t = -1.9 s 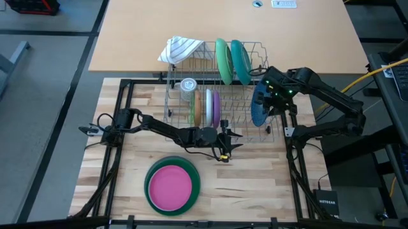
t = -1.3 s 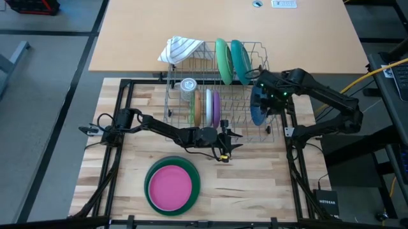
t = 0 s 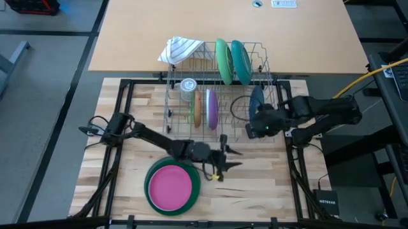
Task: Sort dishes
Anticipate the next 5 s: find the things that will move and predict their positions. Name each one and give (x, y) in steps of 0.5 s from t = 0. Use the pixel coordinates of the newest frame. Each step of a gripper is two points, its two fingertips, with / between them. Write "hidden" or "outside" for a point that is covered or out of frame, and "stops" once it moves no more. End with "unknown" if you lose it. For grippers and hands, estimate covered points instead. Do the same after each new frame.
pink plate: (170, 188) (170, 188) (170, 188) (170, 188) (170, 187) (171, 184) (176, 180) (182, 182) (189, 185) stops
robot's left gripper: (243, 156)/(242, 164) (220, 183)/(219, 192) (193, 197)/(194, 205) (189, 197)/(191, 204) (189, 194)/(191, 201) (187, 193)/(189, 199) (187, 197)/(188, 198) (191, 202)/(191, 202) (195, 204)/(195, 204) stops
robot's right gripper: (255, 134)/(259, 134) (243, 156)/(246, 154) (239, 179)/(242, 175) (236, 185)/(239, 182) (233, 185)/(236, 182) (233, 185)/(235, 181) (233, 185)/(235, 181) (229, 189)/(231, 185) (217, 199)/(217, 194) (214, 201)/(214, 196) (209, 203)/(208, 193)

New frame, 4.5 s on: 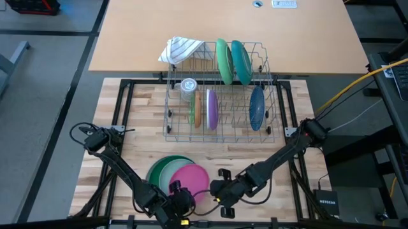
pink plate: (189, 184) (189, 184) (191, 186) (193, 184) (194, 183) (196, 183) (198, 183) (200, 182) (214, 179) (225, 162) (231, 123)
robot's left gripper: (195, 204)/(195, 204) (195, 204)/(195, 204) (197, 206)/(197, 206) (197, 205)/(197, 205) (197, 205)/(197, 206) (201, 197)/(201, 201) (201, 199)/(202, 199) (203, 200)/(203, 200) (207, 196)/(207, 196) (232, 170)/(232, 170) (239, 119)/(239, 119)
robot's right gripper: (214, 201)/(214, 196) (209, 203)/(208, 193) (207, 200)/(204, 189) (208, 199)/(206, 196) (208, 202)/(207, 201) (205, 203)/(205, 202) (204, 203)/(203, 197) (210, 200)/(209, 193) (228, 168)/(228, 160) (258, 119)/(262, 113) (276, 102)/(280, 98)

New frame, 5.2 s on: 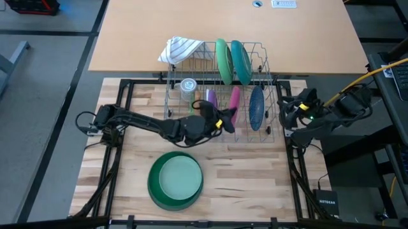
robot's left gripper: (236, 109)/(236, 109) (230, 100)/(230, 100) (233, 100)/(233, 100) (233, 100)/(233, 100) (230, 100)/(231, 100) (228, 99)/(231, 100) (227, 96)/(231, 97) (238, 121)/(240, 125) (206, 187)/(206, 193) (171, 194)/(170, 200) (164, 190)/(163, 196)
robot's right gripper: (277, 102)/(281, 98) (275, 109)/(279, 105) (272, 111)/(276, 107) (272, 111)/(276, 108) (272, 112)/(276, 108) (272, 113)/(276, 109) (271, 117)/(274, 114) (269, 127)/(272, 123) (252, 158)/(253, 154) (241, 168)/(242, 164) (238, 170)/(239, 166)

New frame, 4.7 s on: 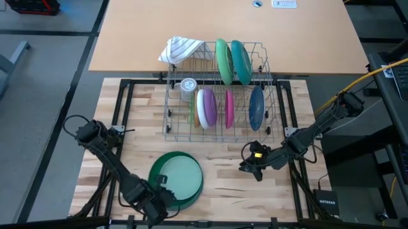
pale mint plate: (180, 177) (180, 177) (181, 175) (181, 173) (184, 176) (202, 177) (217, 151) (232, 125) (243, 105) (241, 106) (240, 111)
robot's left gripper: (166, 196)/(165, 202) (166, 191)/(165, 196) (168, 188)/(166, 193) (171, 189)/(171, 190) (182, 195)/(182, 196) (204, 201)/(204, 201) (233, 173)/(233, 173) (243, 124)/(243, 124) (245, 106)/(245, 106) stops
robot's right gripper: (239, 169)/(240, 166) (238, 169)/(239, 166) (238, 169)/(238, 165) (238, 169)/(238, 165) (241, 171)/(240, 166) (248, 153)/(249, 147) (262, 123)/(265, 118) (275, 110)/(277, 105) stops

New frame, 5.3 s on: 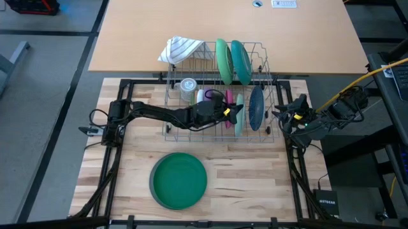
pink plate: (229, 109) (229, 109) (229, 109) (229, 109) (229, 108) (229, 104) (229, 100) stops
pale mint plate: (240, 115) (238, 108) (239, 103) (239, 101) (240, 101) (241, 106) stops
robot's left gripper: (241, 104)/(243, 105) (238, 95)/(241, 97) (240, 97)/(242, 99) (239, 99)/(242, 104) (241, 106)/(243, 111) (238, 113)/(240, 118) (238, 113)/(241, 120) (237, 108)/(240, 114) (235, 108)/(238, 114) (226, 98)/(230, 103) (227, 98)/(231, 102)
robot's right gripper: (271, 113)/(274, 108) (271, 113)/(274, 108) (271, 113)/(274, 108) (269, 118)/(272, 113) (269, 118)/(272, 113) (267, 120)/(269, 115) (259, 119)/(262, 114) (258, 122)/(261, 117) stops

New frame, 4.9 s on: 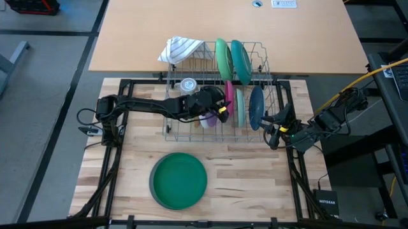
pink plate: (229, 100) (229, 100) (229, 100) (229, 100) (229, 101) (229, 101) (231, 103) (233, 105) (234, 105) (234, 107) (232, 113)
robot's left gripper: (227, 98)/(231, 102) (228, 100)/(232, 104) (231, 93)/(235, 98) (227, 93)/(231, 98) (227, 92)/(231, 96) (231, 98)/(234, 103) (233, 104)/(235, 111) (235, 113)/(237, 120) (238, 115)/(239, 122) (238, 115)/(240, 121) (234, 118)/(237, 124)

